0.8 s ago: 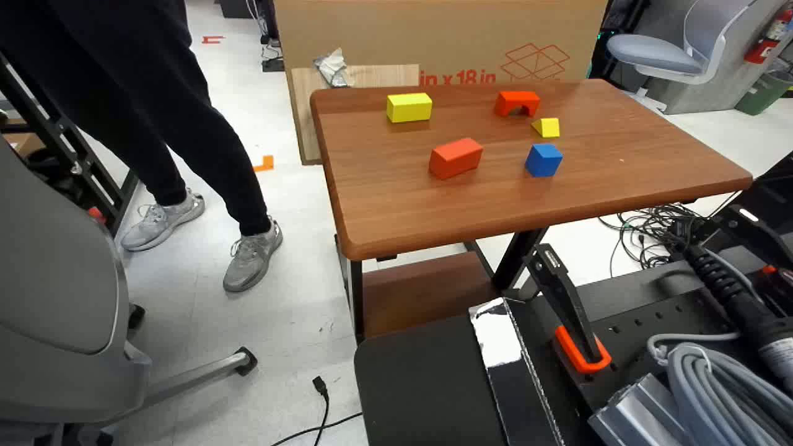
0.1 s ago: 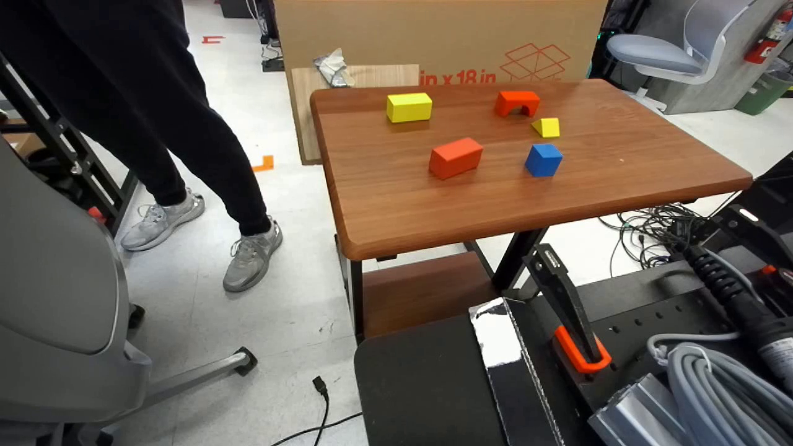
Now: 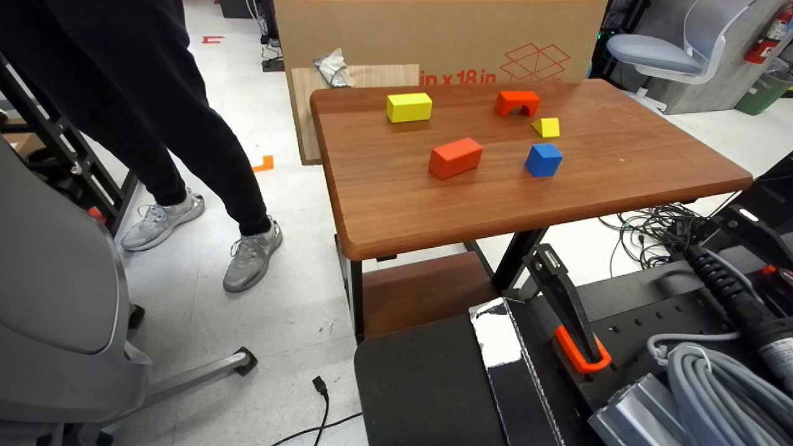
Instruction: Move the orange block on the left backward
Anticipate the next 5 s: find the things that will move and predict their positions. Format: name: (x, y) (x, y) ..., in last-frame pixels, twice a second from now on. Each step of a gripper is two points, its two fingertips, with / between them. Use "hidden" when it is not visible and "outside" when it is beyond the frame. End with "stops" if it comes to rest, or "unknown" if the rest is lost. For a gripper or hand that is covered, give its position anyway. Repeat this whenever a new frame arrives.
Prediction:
gripper: outside outside outside outside outside (532, 38)/(462, 48) (537, 100)/(474, 115) (532, 130)/(472, 145) (509, 147)/(451, 162) (485, 151)/(429, 166) (466, 161)/(428, 172)

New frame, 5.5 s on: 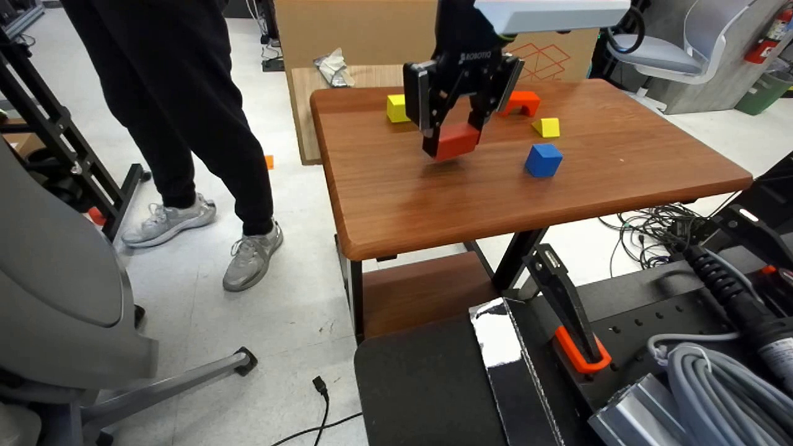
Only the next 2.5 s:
orange rectangular block: (454, 141) (454, 131) (455, 122) stops
gripper: (469, 142)/(432, 153) (479, 116)/(444, 123) (475, 124)/(442, 131) (474, 117)/(433, 125) (469, 79)/(415, 87) (469, 33)/(407, 39)

